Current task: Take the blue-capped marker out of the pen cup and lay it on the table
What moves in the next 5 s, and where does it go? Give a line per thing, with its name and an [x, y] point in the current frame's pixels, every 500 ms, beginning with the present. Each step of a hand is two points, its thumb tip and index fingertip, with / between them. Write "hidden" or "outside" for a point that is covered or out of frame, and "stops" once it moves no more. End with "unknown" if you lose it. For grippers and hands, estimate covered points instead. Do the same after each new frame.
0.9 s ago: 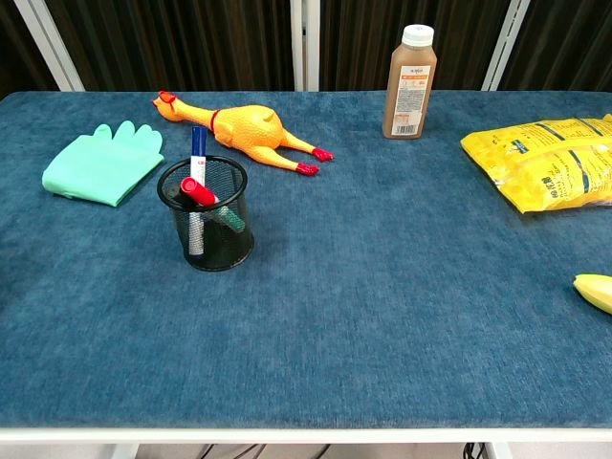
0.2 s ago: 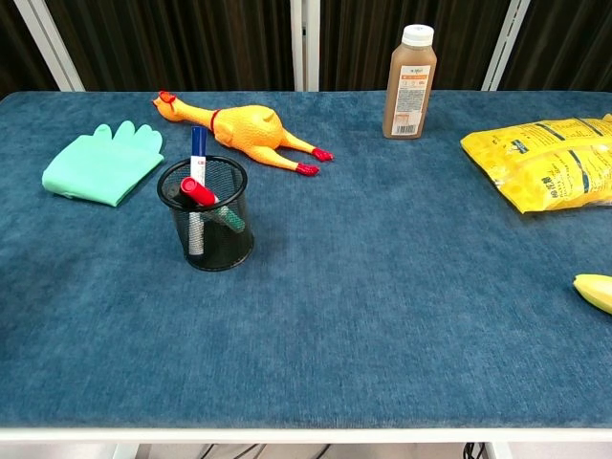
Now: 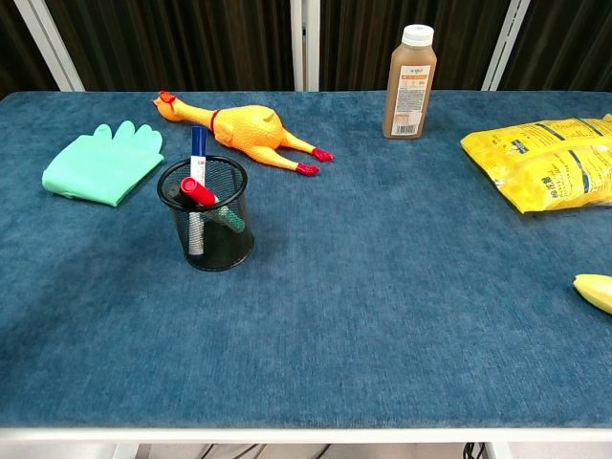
blue-capped white marker: [197, 192] [197, 192] [197, 192] [197, 192] [197, 192] [197, 192] [196, 192] [196, 192] [197, 188] [193, 124] [126, 71]
five-fingered robot hand: outside [141, 127]/[203, 67] [146, 142]/[196, 101] [162, 156]/[196, 134] [184, 149]/[209, 138] [194, 145]/[213, 139] [195, 143]/[209, 139] [197, 142]/[208, 139] [200, 138]/[211, 135] [196, 60]/[212, 59] outside

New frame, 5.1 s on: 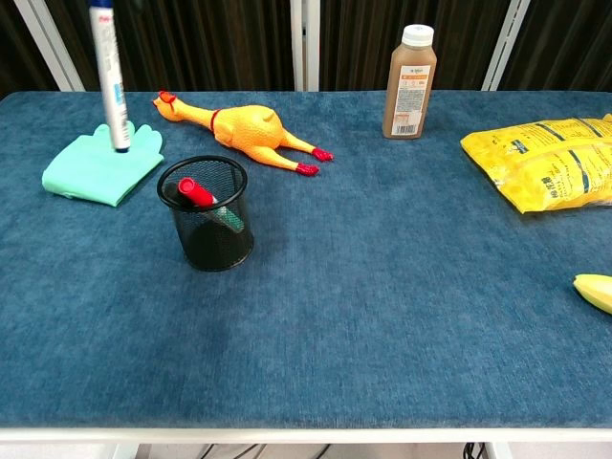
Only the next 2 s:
blue-capped white marker: [109, 62] [71, 169] [116, 206] [161, 232] [175, 239]
five-fingered robot hand: outside [69, 113]/[85, 111] [90, 105]/[115, 73] [88, 51]/[129, 0] outside

